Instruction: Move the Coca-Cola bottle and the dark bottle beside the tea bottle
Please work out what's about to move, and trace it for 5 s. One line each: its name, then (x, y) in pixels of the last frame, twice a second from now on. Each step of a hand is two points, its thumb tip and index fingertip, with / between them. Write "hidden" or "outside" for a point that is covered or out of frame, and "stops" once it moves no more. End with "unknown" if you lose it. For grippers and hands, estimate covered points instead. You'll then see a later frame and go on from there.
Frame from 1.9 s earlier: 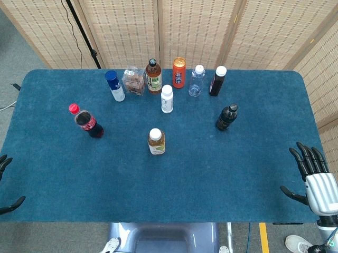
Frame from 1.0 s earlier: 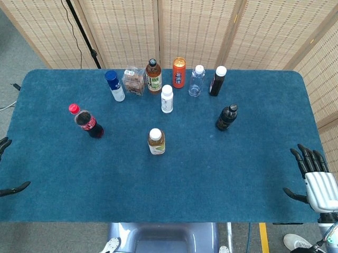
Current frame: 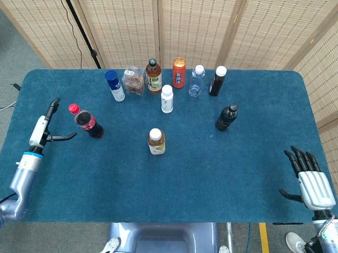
Coca-Cola bottle with red cap: (88, 122) (89, 122) (94, 124) (108, 130) (132, 138) (133, 137) (135, 138) stops
left robot hand: (77, 133)/(58, 103) (97, 133)/(84, 104) (100, 131)/(97, 116) (115, 138)/(114, 122) (139, 146)/(138, 130) (140, 147)/(138, 127) (135, 150)/(128, 115) (103, 148)/(95, 108) (69, 157)/(57, 116) (51, 168)/(37, 125) (43, 169)/(25, 126)
right robot hand: (279, 190)/(284, 151) (279, 190)/(283, 151) (280, 190)/(284, 151) (281, 191)/(286, 152) (282, 190)/(288, 150) (284, 189)/(291, 149) (285, 188)/(292, 148) (286, 183)/(294, 143) (283, 167)/(291, 129) (269, 145)/(280, 112) (253, 130)/(266, 100)

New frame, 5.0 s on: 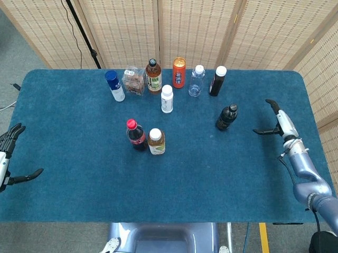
dark bottle with black cap: (227, 118) (227, 118) (227, 118) (227, 115) (228, 123) (212, 151) (189, 148) (181, 146) stops
left robot hand: (43, 169)/(25, 126) (39, 166)/(19, 124) (38, 164)/(17, 124) (37, 164)/(16, 124) (39, 169)/(20, 126) (40, 172)/(21, 130) (39, 173)/(20, 130) (39, 173)/(21, 130) (39, 173)/(21, 130) (37, 174)/(18, 131) (29, 177)/(7, 135)
right robot hand: (253, 130)/(266, 100) (237, 130)/(248, 102) (223, 125)/(235, 99) (222, 120)/(232, 102) (222, 130)/(230, 110) (206, 158)/(211, 138) (184, 157)/(187, 137) (176, 154)/(179, 135) (176, 153)/(179, 135) (179, 157)/(178, 131) (197, 159)/(193, 124)

